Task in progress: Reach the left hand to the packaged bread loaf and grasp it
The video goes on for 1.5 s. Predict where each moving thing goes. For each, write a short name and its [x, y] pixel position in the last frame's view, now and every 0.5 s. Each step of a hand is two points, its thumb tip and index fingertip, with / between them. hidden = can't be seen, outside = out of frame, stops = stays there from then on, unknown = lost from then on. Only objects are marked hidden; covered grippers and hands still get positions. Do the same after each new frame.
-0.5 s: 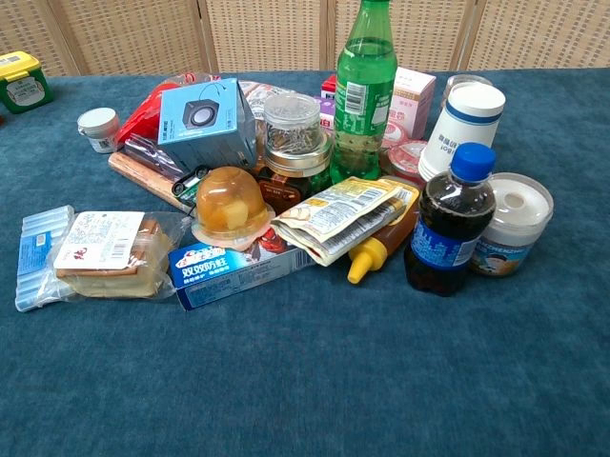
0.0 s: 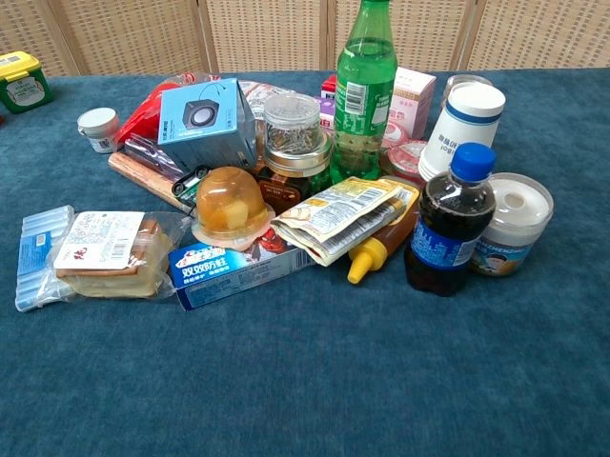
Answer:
left robot hand: outside [9, 248]/[68, 124] [83, 288]/[147, 174] [98, 282]/[135, 195]

